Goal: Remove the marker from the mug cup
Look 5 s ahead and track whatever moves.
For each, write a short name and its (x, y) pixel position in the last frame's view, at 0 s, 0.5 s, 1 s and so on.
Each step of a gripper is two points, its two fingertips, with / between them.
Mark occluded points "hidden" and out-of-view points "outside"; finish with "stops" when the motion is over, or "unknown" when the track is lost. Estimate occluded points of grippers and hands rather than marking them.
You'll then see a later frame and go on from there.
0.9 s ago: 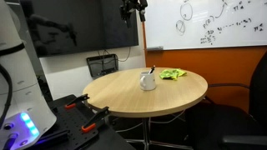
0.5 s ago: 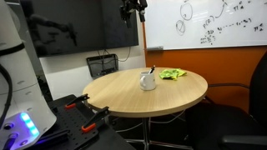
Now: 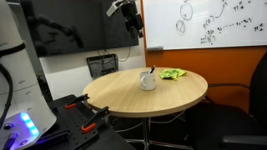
black and white marker: (149, 75) (149, 75) (149, 75) (149, 75) (149, 75) (149, 75) (149, 75) (148, 76) (148, 72) (145, 64) (134, 65)
gripper: (142, 37)/(134, 38) (148, 56)/(143, 55) (150, 64)/(148, 63) (150, 66)/(147, 64) (148, 69)/(146, 68) (147, 72)/(144, 70) (150, 75)/(147, 73) (152, 75)/(150, 74) (151, 72)/(150, 71) (151, 55)/(149, 56) (134, 57)/(132, 57)

